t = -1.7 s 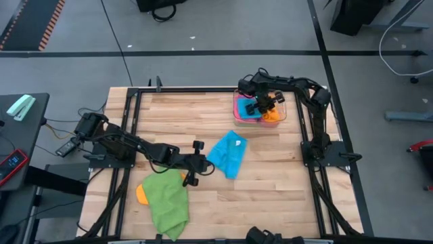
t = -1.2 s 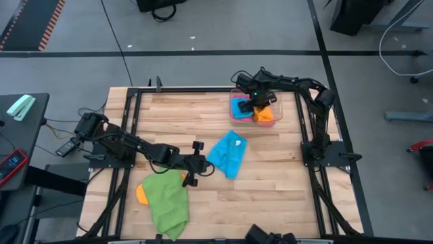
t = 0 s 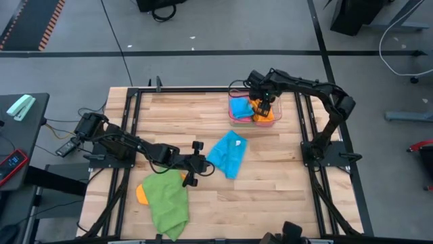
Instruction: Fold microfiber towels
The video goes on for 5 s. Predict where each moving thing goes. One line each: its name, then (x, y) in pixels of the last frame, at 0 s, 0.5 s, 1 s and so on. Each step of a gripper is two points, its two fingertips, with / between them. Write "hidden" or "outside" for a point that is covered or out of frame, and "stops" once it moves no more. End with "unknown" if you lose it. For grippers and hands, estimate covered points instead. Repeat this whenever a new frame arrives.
robot's right gripper: (264, 107)/(267, 100) (256, 121)/(257, 114) (262, 112)/(261, 105) (257, 111)/(255, 104) (259, 119)/(257, 110) (259, 110)/(258, 100) (263, 111)/(264, 102) (246, 137)/(246, 127) (226, 157)/(225, 146) (231, 155)/(232, 144) (228, 147)/(231, 137)

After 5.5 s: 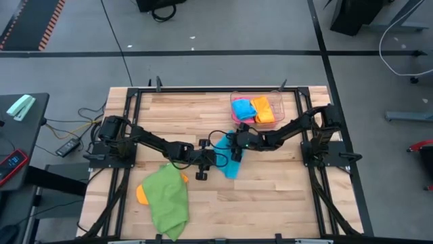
robot's left gripper: (214, 158)/(214, 164) (214, 159)/(214, 164) (214, 159)/(214, 163) (213, 159)/(213, 163) (213, 159)/(213, 163) (213, 159)/(213, 163) (213, 159)/(213, 163) (213, 159)/(212, 163) (215, 159)/(215, 164) (216, 165)/(215, 171) (209, 157)/(204, 163)
robot's right gripper: (227, 145)/(229, 136) (228, 144)/(229, 139) (229, 143)/(229, 141) (230, 140)/(231, 139) (237, 145)/(237, 143) (248, 152)/(249, 150) (253, 154)/(254, 153) (264, 158)/(265, 156) (259, 167)/(261, 159) (249, 159)/(251, 150) (246, 160)/(248, 151)

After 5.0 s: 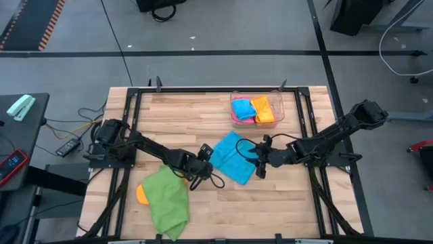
small folded blue towel: (244, 109) (244, 109) (244, 109) (244, 109) (243, 109) (244, 107) (245, 103) (246, 100) stops
folded pink towel: (243, 110) (243, 110) (243, 110) (243, 110) (243, 110) (243, 108) (244, 105) (245, 103) stops
blue microfiber towel: (235, 157) (235, 157) (235, 157) (232, 158) (228, 160) stops
robot's left gripper: (209, 157)/(204, 163) (210, 154)/(206, 159) (207, 155)/(206, 156) (207, 156)/(206, 157) (197, 162)/(197, 162) (196, 165)/(195, 165) (196, 164)/(196, 165) (198, 163)/(196, 167) (210, 168)/(208, 176) stops
robot's right gripper: (246, 160)/(248, 151) (246, 159)/(248, 150) (245, 158)/(248, 150) (243, 155)/(246, 147) (229, 150)/(230, 143) (217, 138)/(219, 132) (217, 135)/(218, 129) (222, 145)/(221, 138) (230, 152)/(230, 145) (229, 150)/(227, 143) (229, 147)/(227, 142)

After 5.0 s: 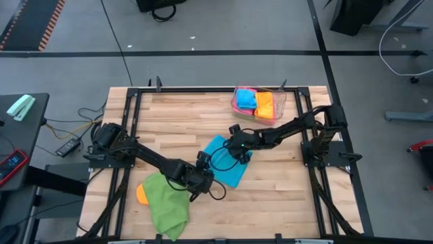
robot's right gripper: (229, 147)/(227, 142) (228, 147)/(227, 145) (228, 143)/(228, 143) (233, 144)/(233, 144) (234, 148)/(234, 147) (237, 150)/(235, 145) (234, 149)/(231, 142) (234, 149)/(231, 144) (231, 152)/(229, 147) (231, 150)/(230, 148) (232, 147)/(231, 146)

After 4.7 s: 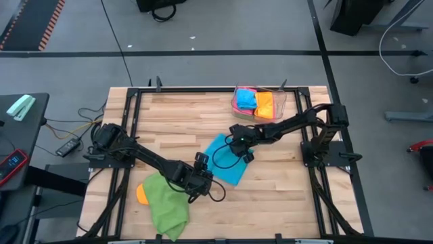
robot's left gripper: (207, 168)/(205, 175) (207, 168)/(205, 175) (207, 168)/(205, 175) (207, 168)/(205, 175) (207, 168)/(205, 175) (207, 168)/(205, 175) (207, 169)/(205, 176) (207, 169)/(205, 176) (207, 162)/(205, 170) stops
robot's right gripper: (231, 148)/(231, 147) (232, 148)/(231, 146) (233, 146)/(232, 142) (233, 145)/(232, 144) (233, 139)/(233, 139) (237, 142)/(237, 142) (240, 142)/(240, 142) (243, 144)/(241, 141) (249, 150)/(247, 145) (240, 158)/(238, 152) (235, 163)/(235, 157)

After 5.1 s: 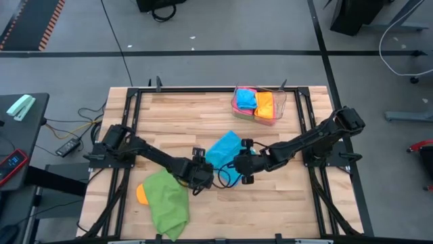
robot's left gripper: (204, 163)/(203, 170) (195, 164)/(193, 169) (206, 169)/(205, 172) (209, 168)/(208, 172) (212, 170)/(212, 173) (215, 163)/(215, 165) (212, 171)/(212, 172) (211, 176)/(210, 177) (211, 173)/(210, 175) (207, 163)/(205, 169) (206, 157)/(205, 164)
robot's right gripper: (235, 163)/(235, 157) (231, 154)/(233, 149) (226, 154)/(229, 150) (227, 153)/(230, 150) (229, 154)/(231, 151) (229, 154)/(231, 151) (229, 154)/(231, 151) (229, 154)/(231, 150) (237, 158)/(238, 152) (233, 146)/(235, 138) (231, 148)/(233, 139)

